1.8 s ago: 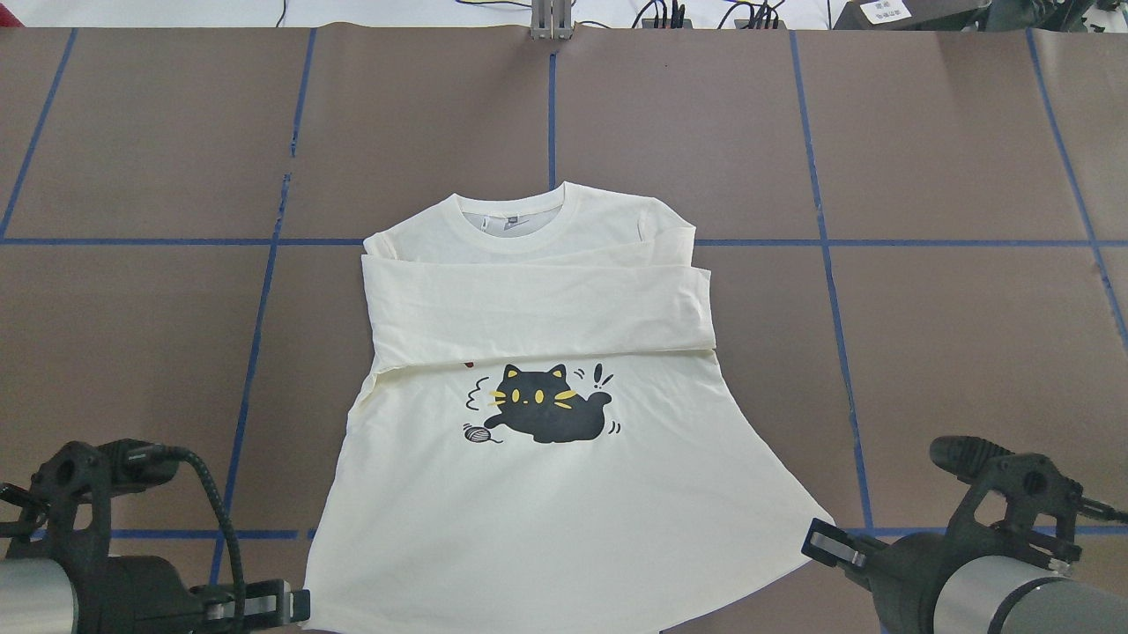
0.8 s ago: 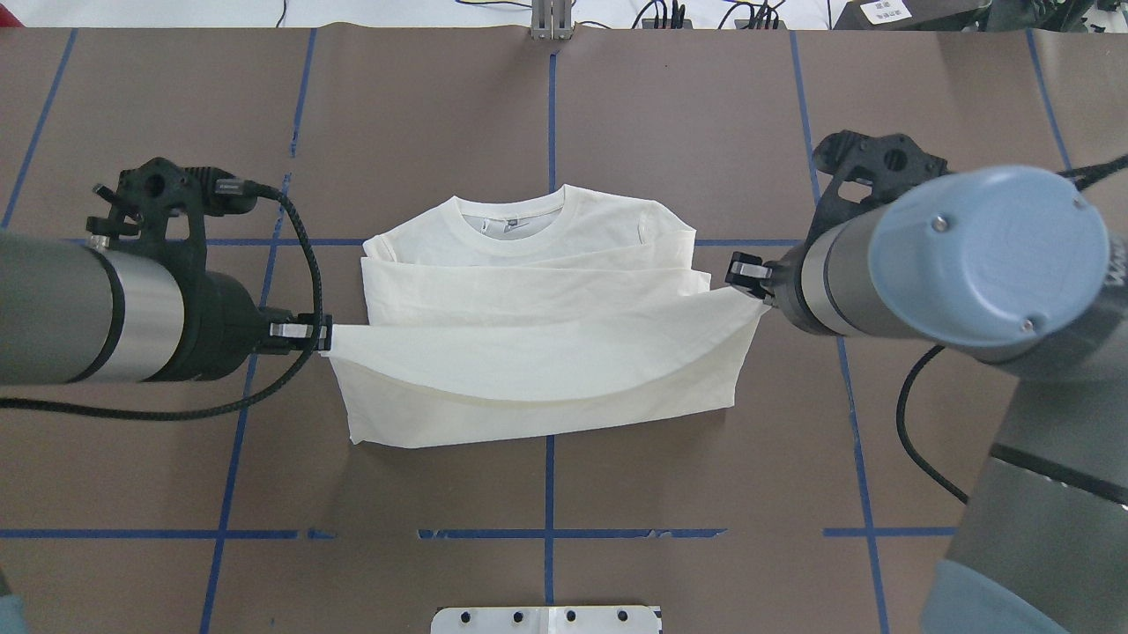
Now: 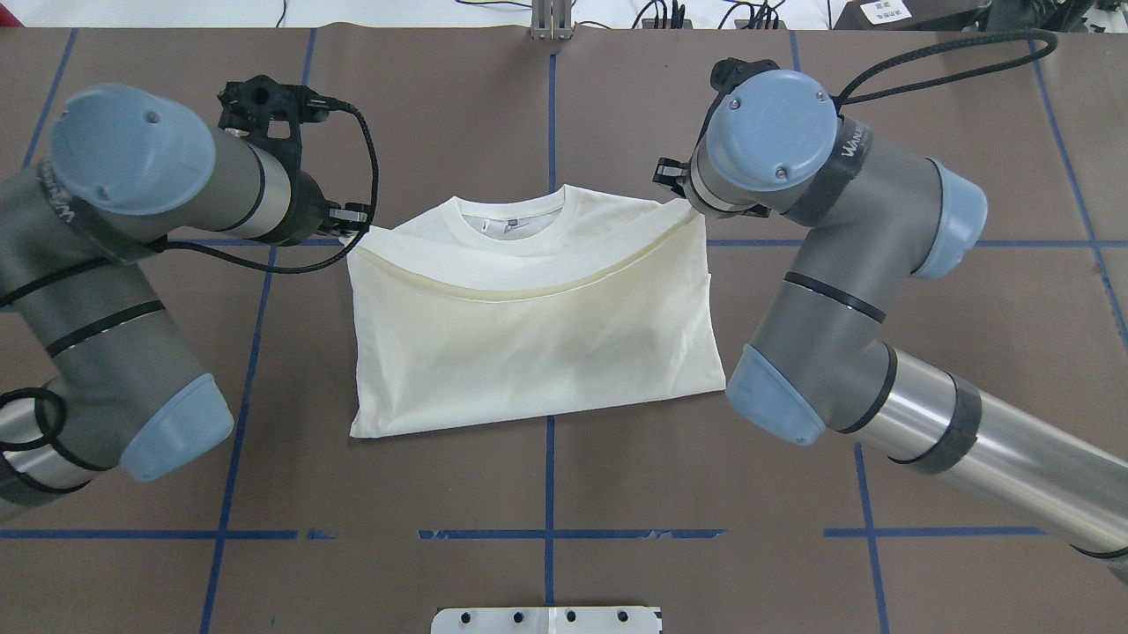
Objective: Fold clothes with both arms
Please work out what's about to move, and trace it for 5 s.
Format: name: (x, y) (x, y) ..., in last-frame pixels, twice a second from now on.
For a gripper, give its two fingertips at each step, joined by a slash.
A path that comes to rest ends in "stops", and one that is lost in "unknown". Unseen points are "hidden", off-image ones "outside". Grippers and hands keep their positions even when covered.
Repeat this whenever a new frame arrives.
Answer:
robot's left gripper: (345, 228)/(346, 228) (361, 209)/(361, 209) (359, 217)/(359, 217) (360, 217)/(361, 217) (351, 208)/(388, 215) (341, 285)/(404, 294) (354, 380)/(411, 383) (349, 398)/(399, 400) (353, 409)/(395, 411) stops
robot's right gripper: (700, 201)/(701, 201) (688, 193)/(689, 193) (690, 191)/(691, 191) (698, 185)/(700, 185) (676, 173)/(716, 182) (667, 167)/(729, 177) stops

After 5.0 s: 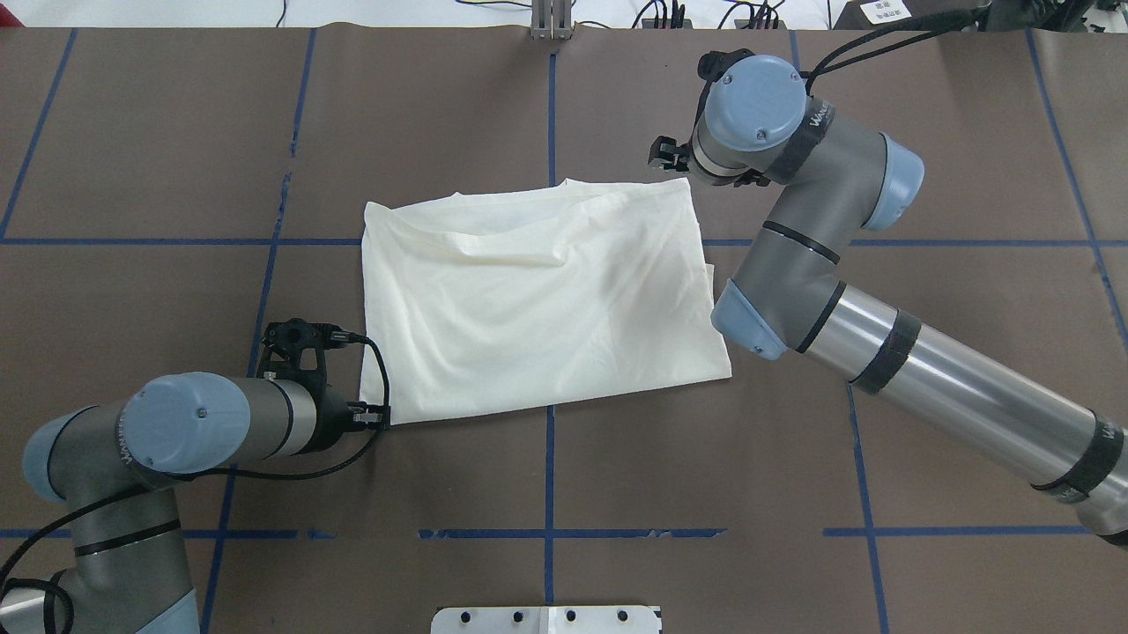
cream cat-print shirt: (538, 298) (538, 298) (527, 284) (482, 255) (454, 232) (442, 218) stops
robot's left gripper: (359, 413)/(390, 415) (375, 413)/(377, 413) (342, 353)/(344, 354) (292, 188)/(294, 188) (313, 89)/(315, 89) (286, 84)/(324, 96) (262, 97)/(319, 116) stops
robot's right gripper: (670, 169)/(733, 180) (670, 171)/(733, 181) (670, 171)/(732, 182) (669, 171)/(731, 182) (666, 169)/(729, 180) (642, 173)/(701, 189) (566, 172)/(617, 193) (543, 192)/(583, 209) (540, 206)/(576, 220) (541, 212)/(569, 223) (551, 215)/(554, 216)

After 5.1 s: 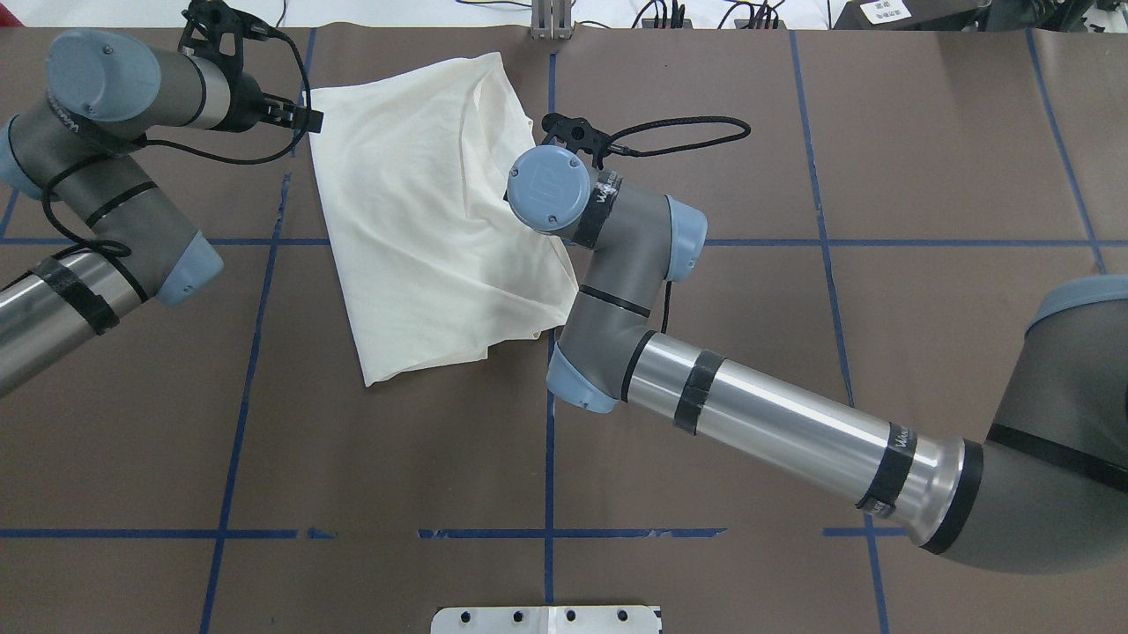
cream cat-print shirt: (442, 218) (495, 239) (522, 257) stops
robot's left gripper: (263, 104)/(320, 122) (268, 107)/(324, 124) (269, 107)/(325, 124) (270, 110)/(327, 127) (273, 113)/(329, 130) (269, 118)/(326, 135) (271, 120)/(327, 137) (272, 122)/(328, 138) (271, 122)/(327, 139) (274, 123)/(330, 140) (329, 181)/(384, 184)
robot's right gripper: (552, 215)/(555, 216) (608, 255)/(611, 256) (618, 293)/(641, 300) (578, 293)/(634, 308) (584, 282)/(622, 292) (582, 277)/(611, 285) (595, 280)/(596, 280) (606, 278)/(607, 278) (636, 284)/(637, 284) (618, 274)/(653, 282) (641, 265)/(700, 285)

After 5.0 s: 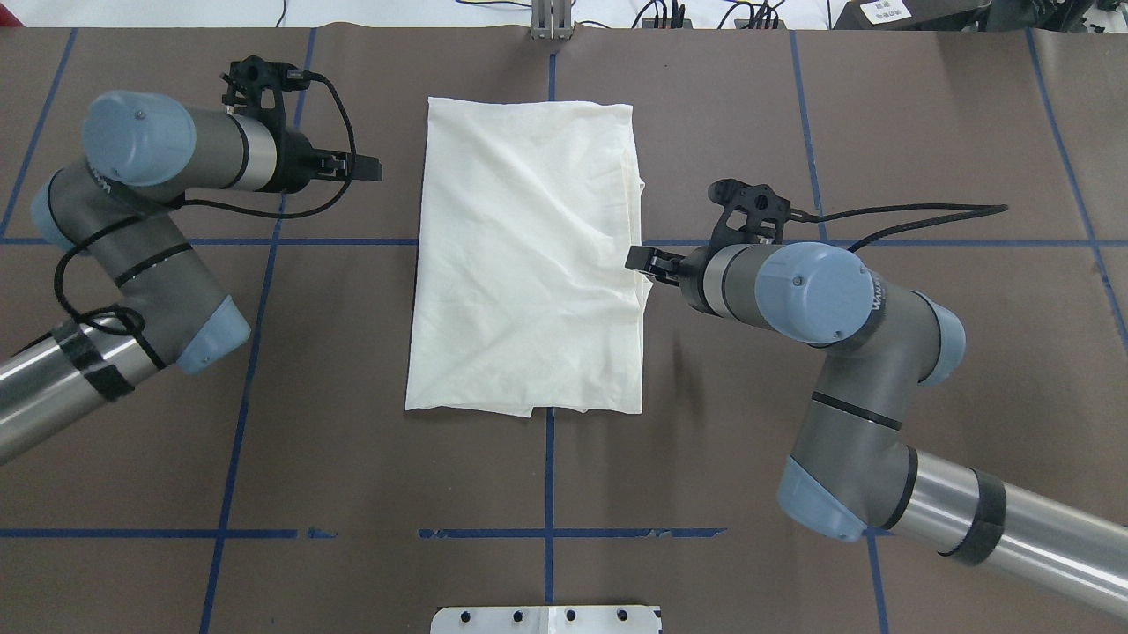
robot's left gripper: (325, 173)/(380, 177) (369, 327)/(423, 316) (413, 394)/(447, 381) (408, 399)/(441, 386) (402, 400)/(435, 387) (406, 401)/(439, 389) (410, 400)/(440, 389) (416, 398)/(436, 390) (428, 393)/(430, 393) stops
robot's right gripper: (638, 264)/(697, 284) (668, 282)/(725, 311) (666, 289)/(723, 318) (665, 290)/(722, 319) (665, 290)/(722, 319) (665, 290)/(722, 319) (665, 290)/(722, 320) (664, 290)/(721, 319) (660, 293)/(717, 322) (635, 291)/(689, 327) (598, 334)/(647, 378)

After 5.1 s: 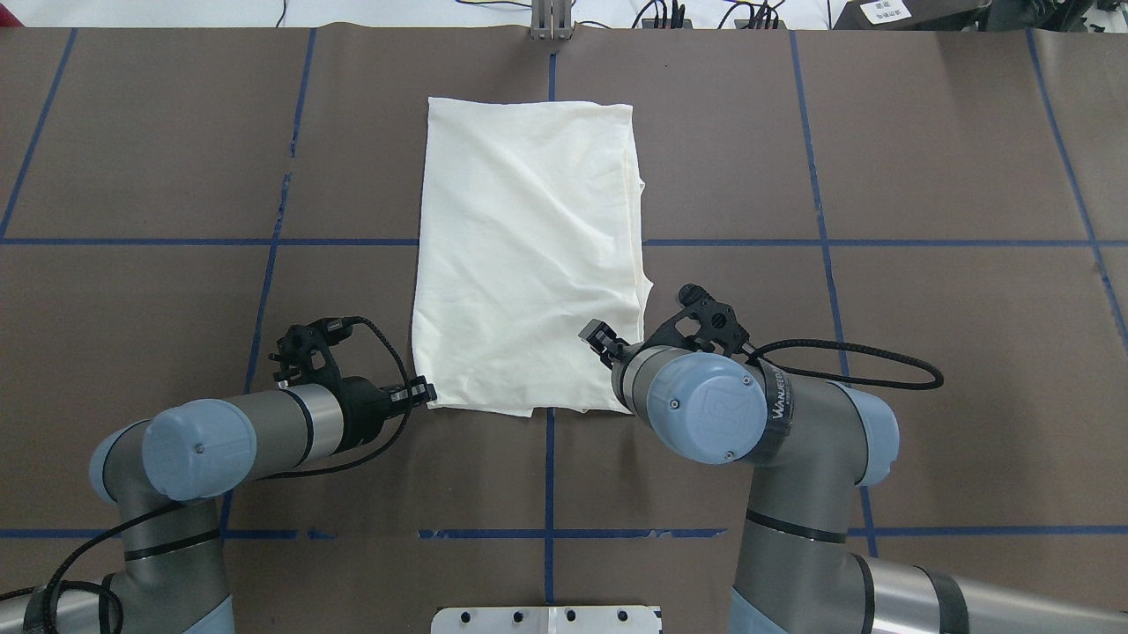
robot's right gripper: (597, 343)/(645, 387) (585, 358)/(621, 398) (573, 354)/(609, 394) (569, 361)/(606, 401) (570, 363)/(607, 403) (568, 357)/(600, 392) (568, 358)/(594, 387) (569, 354)/(606, 391) stops

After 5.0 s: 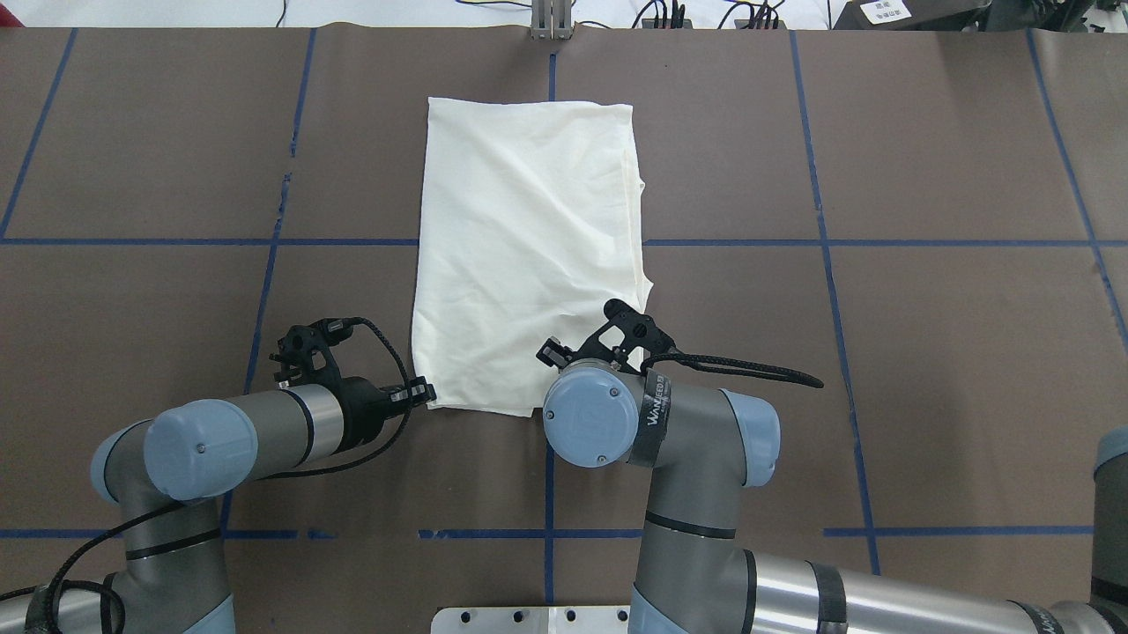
robot's right gripper: (568, 358)/(613, 392) (564, 359)/(601, 387) (579, 371)/(580, 371) (583, 362)/(606, 378) (571, 355)/(626, 387) (571, 356)/(626, 387) (576, 359)/(620, 385) (582, 362)/(610, 380) (584, 357)/(599, 367) (590, 356)/(592, 358) (601, 350)/(603, 352)

